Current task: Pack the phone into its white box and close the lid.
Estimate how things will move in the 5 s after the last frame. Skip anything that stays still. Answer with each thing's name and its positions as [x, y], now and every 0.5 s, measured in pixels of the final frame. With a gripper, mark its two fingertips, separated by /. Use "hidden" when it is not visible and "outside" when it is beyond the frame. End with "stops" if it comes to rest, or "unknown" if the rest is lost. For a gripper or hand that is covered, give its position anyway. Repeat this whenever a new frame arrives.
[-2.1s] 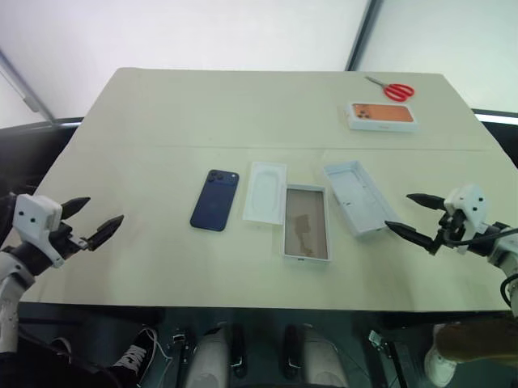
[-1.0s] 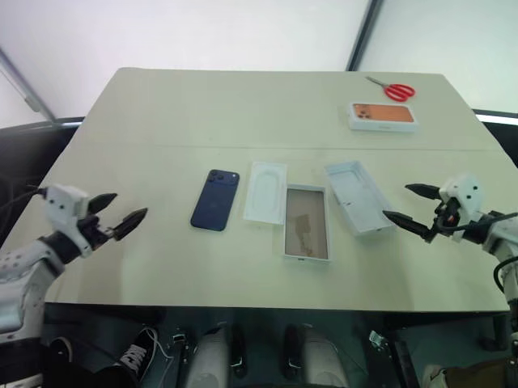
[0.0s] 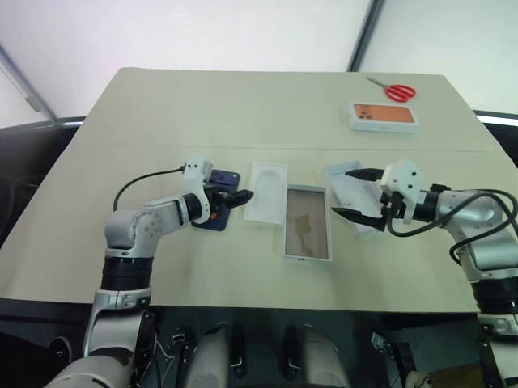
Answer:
white insert tray: [265, 192] [265, 192] [267, 193] [266, 188] [260, 173] [254, 158] [254, 151] [259, 152] [270, 168] [279, 185] [283, 196]
white box base: [307, 223] [307, 223] [308, 224] [310, 224] [313, 226] [316, 227] [306, 214] [289, 200] [286, 197] stops
left gripper: [248, 192]/[253, 192] [261, 184]/[266, 184] [267, 188]/[270, 187] [263, 186]/[266, 185] [251, 175]/[254, 173] [240, 164]/[242, 162] [238, 157]/[240, 156] [242, 160]/[244, 158] [252, 173]/[255, 171] [262, 185]/[265, 182] [256, 184]/[263, 182]
right gripper: [345, 173]/[331, 209] [340, 169]/[326, 205] [339, 168]/[325, 203] [334, 178]/[321, 213] [321, 206]/[314, 239] [308, 234]/[306, 265] [297, 244]/[295, 249] [283, 222]/[280, 233] [292, 201]/[288, 222] [318, 183]/[311, 202] [325, 176]/[317, 192]

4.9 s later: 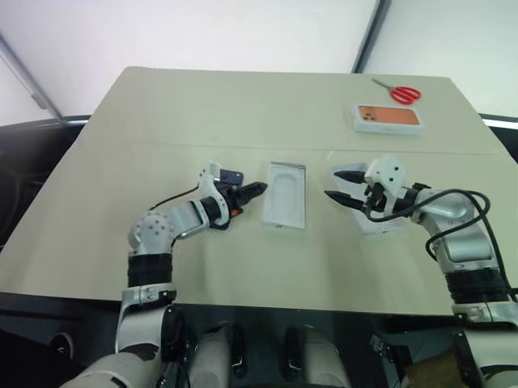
left gripper: [263, 188]/[268, 185] [228, 166]/[244, 168] [208, 174]/[224, 186] [210, 174]/[225, 186] [212, 174]/[227, 186] [213, 174]/[228, 186] [213, 174]/[227, 185] [207, 175]/[221, 185] [183, 179]/[192, 179] [194, 191]/[202, 188] [204, 202]/[213, 198]
right gripper: [333, 174]/[324, 192] [291, 185]/[288, 192] [278, 195]/[278, 197] [278, 201]/[277, 203] [277, 207]/[276, 209] [275, 206]/[274, 209] [273, 192]/[272, 194] [272, 185]/[271, 186] [240, 187]/[239, 189] [236, 199]/[235, 201] [236, 201]/[235, 204]

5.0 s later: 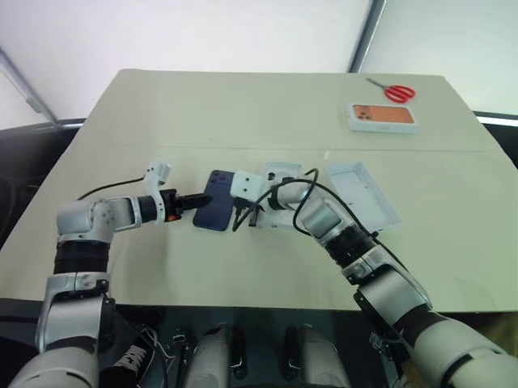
dark blue phone: [217, 200] [216, 197] [213, 198] [214, 192] [208, 189] [210, 191] [211, 192] [211, 190] [218, 182] [244, 181] [256, 199]
white insert tray: [282, 196] [281, 196] [278, 196] [276, 195] [274, 195] [274, 194] [276, 193] [272, 198] [264, 208] stops
white box base: [282, 196] [281, 196] [278, 196] [276, 196] [274, 196] [274, 195] [276, 194] [272, 199] [264, 209] stops
left gripper: [204, 202]/[213, 198] [218, 204]/[228, 197] [219, 206]/[224, 202] [215, 204]/[218, 201] [209, 200]/[213, 197] [212, 201]/[216, 198] [214, 202]/[217, 199] [215, 201]/[218, 199] [221, 193]/[225, 190] [247, 193]/[251, 190] [257, 209]/[261, 206]
right gripper: [236, 201]/[235, 204] [234, 201]/[233, 204] [233, 202]/[232, 204] [235, 198]/[233, 203] [251, 187]/[244, 206] [273, 214]/[270, 236] [272, 215]/[269, 224] [267, 220]/[264, 232] [260, 221]/[256, 243] [281, 186]/[276, 209] [309, 179]/[300, 200]

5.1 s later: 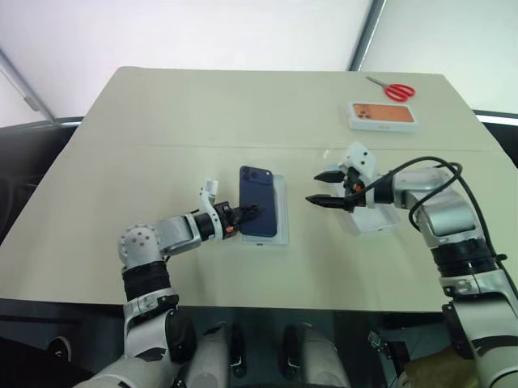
dark blue phone: [258, 202] [261, 205] [261, 206] [264, 208] [264, 208] [278, 208] [294, 206] [304, 204] [304, 203] [300, 202] [300, 202]
white box base: [265, 210] [262, 209] [264, 210] [265, 210] [265, 210] [278, 210] [294, 207] [304, 206] stops
white box lid with blue phone picture: [362, 198] [359, 197] [360, 198] [361, 198] [362, 198] [371, 200] [371, 200] [371, 200] [372, 196] [373, 189] [382, 187]
left gripper: [259, 213]/[263, 209] [260, 206]/[274, 197] [251, 202]/[262, 195] [240, 203]/[250, 198] [226, 209]/[235, 206] [254, 211]/[257, 209] [270, 209]/[272, 207] [280, 205]/[282, 204] [275, 205]/[277, 203] [261, 205]/[264, 202] [244, 182]/[254, 190]
right gripper: [314, 177]/[305, 198] [308, 179]/[299, 200] [303, 180]/[295, 201] [297, 188]/[291, 203] [293, 205]/[291, 208] [300, 209]/[299, 211] [316, 206]/[315, 209] [326, 206]/[325, 209] [331, 195]/[330, 198] [334, 178]/[333, 180] [351, 168]/[345, 178]

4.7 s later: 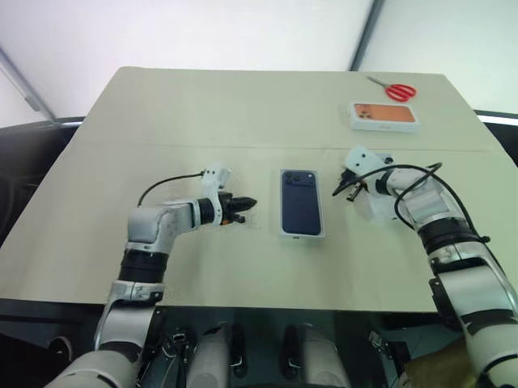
white box lid with blue phone picture: [380, 188] [383, 186] [386, 186] [387, 187] [386, 186] [366, 165] [301, 129] [272, 160] [266, 181] [271, 185] [277, 187]
left gripper: [255, 203]/[257, 201] [236, 168]/[251, 183] [231, 163]/[248, 191] [235, 170]/[251, 202] [236, 171]/[255, 201] [234, 170]/[253, 199] [225, 159]/[247, 183] [230, 165]/[239, 174] [240, 173]/[242, 174] [255, 182]/[256, 184] [267, 187]/[268, 189]
right gripper: [342, 174]/[341, 177] [356, 165]/[348, 179] [365, 163]/[349, 193] [367, 162]/[350, 202] [358, 181]/[358, 198] [346, 162]/[344, 174] [294, 131]/[292, 133] [269, 162]/[267, 161] [265, 182]/[263, 180] [274, 181]/[271, 178] [306, 157]/[302, 155]

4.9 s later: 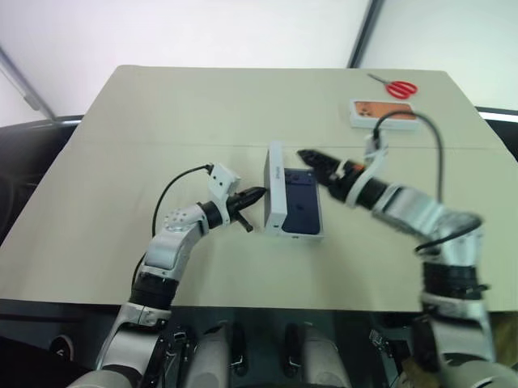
white box lid with blue phone picture: [275, 187] [286, 190] [293, 192] [296, 191] [302, 192] [309, 195] [307, 197] [306, 200] [306, 201] [303, 203] [301, 205]
left gripper: [265, 188]/[267, 190] [272, 181]/[274, 183] [269, 175]/[270, 177] [272, 182]/[273, 184] [277, 187]/[278, 189] [283, 189]/[284, 191] [280, 194]/[281, 195] [278, 200]/[280, 203] [288, 180]/[290, 182] [297, 186]/[298, 187] [294, 205]/[296, 206]
right gripper: [300, 156]/[297, 152] [331, 162]/[324, 166] [337, 171]/[335, 173] [330, 179]/[328, 181] [327, 186]/[325, 188] [332, 189]/[331, 192] [329, 193]/[328, 196] [329, 201]/[328, 204] [322, 176]/[320, 178] [321, 194]/[320, 196] [325, 206]/[324, 208]

